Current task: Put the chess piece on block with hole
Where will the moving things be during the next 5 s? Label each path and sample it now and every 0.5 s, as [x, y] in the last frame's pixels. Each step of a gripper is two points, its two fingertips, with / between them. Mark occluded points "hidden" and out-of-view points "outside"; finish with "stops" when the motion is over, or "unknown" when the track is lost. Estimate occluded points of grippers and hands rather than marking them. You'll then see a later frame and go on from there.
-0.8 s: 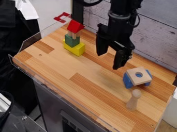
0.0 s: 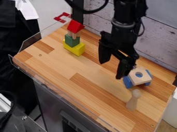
wooden chess pawn: [133, 101] [133, 101] [133, 101] [133, 101] [133, 101] [135, 102] [143, 80] [148, 64] [146, 65] [143, 67] [143, 68]
black robot gripper: [104, 62]/[121, 78] [111, 72]/[129, 89] [118, 80]/[135, 98] [124, 86]/[141, 105] [128, 92]/[143, 109] [131, 97]/[140, 107] [139, 74]/[147, 83] [144, 59]/[152, 67] [142, 59]/[150, 67] [140, 62]/[147, 69] [137, 59]/[150, 69]

